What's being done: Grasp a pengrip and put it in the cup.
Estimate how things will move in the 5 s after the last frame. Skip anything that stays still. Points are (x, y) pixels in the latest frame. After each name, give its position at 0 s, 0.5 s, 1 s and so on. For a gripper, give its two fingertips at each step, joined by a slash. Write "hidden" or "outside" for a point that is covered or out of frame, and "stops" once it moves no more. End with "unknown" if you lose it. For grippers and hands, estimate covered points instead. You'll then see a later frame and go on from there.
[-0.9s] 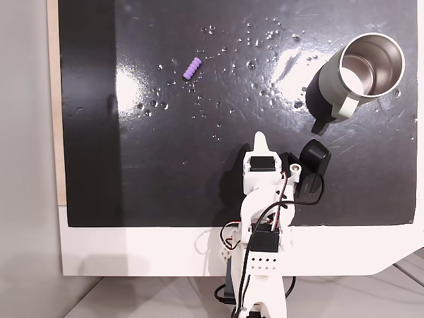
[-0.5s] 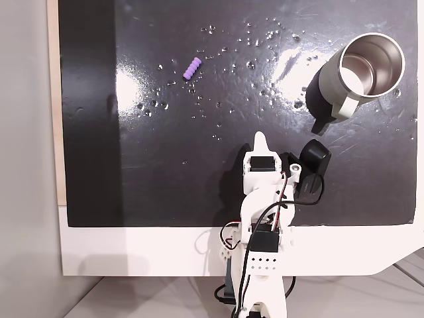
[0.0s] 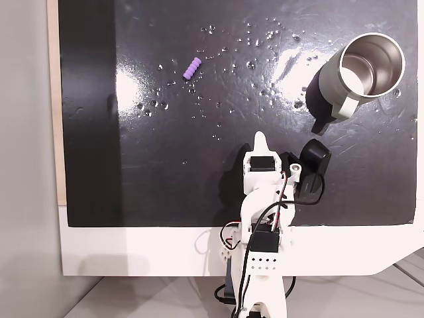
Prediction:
gripper: (261, 140)/(261, 139) (240, 128)/(240, 128) (191, 121)/(191, 121) (181, 115)/(176, 111) (175, 108)/(165, 98) (178, 94)/(169, 83) (193, 80)/(185, 67) (200, 76)/(193, 63) (199, 81)/(192, 69) (199, 82)/(199, 82) (219, 55)/(218, 54)

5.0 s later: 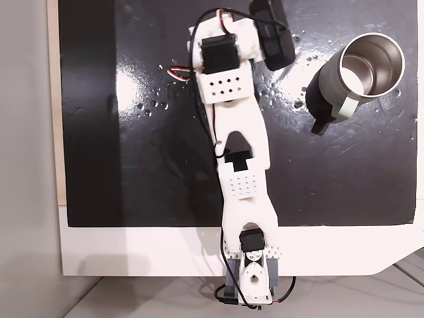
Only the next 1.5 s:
gripper: (219, 55)/(218, 54) (316, 39)/(316, 38) (381, 73)/(381, 72) (390, 86)/(391, 85)

